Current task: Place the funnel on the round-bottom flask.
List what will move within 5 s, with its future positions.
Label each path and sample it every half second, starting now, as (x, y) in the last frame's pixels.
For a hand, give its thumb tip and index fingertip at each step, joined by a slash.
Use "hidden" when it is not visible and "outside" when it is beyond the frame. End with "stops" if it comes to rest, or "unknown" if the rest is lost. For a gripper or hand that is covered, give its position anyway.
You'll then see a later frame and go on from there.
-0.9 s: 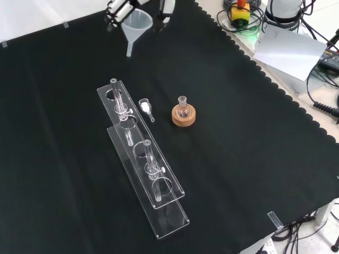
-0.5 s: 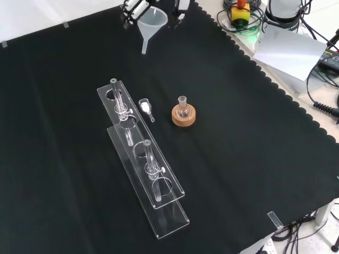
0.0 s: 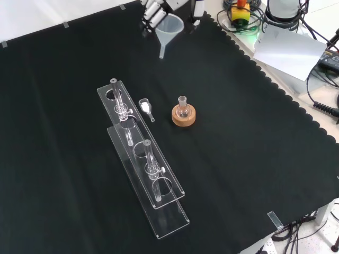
translucent plastic funnel: (168, 33) (174, 42) (177, 50) (188, 66) (190, 69) (189, 74) (188, 75) (187, 77) (186, 80) stops
white five-fingered robot hand: (189, 30)/(150, 31) (194, 39)/(157, 42) (197, 47)/(160, 52) (207, 62)/(171, 71) (209, 66)/(174, 75) (207, 70)/(173, 79) (206, 71)/(172, 81) (205, 73)/(171, 83) (203, 76)/(169, 87) (201, 76)/(168, 87) (201, 77)/(168, 89)

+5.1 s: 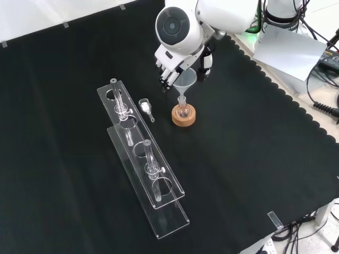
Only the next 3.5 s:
translucent plastic funnel: (184, 82) (183, 84) (184, 85) (184, 86) (184, 86) (181, 88) stops
white five-fingered robot hand: (201, 78)/(168, 89) (200, 80)/(167, 91) (201, 81)/(168, 92) (201, 81)/(168, 93) (202, 83)/(168, 93) (206, 83)/(166, 91) (209, 79)/(168, 87) (204, 67)/(163, 74)

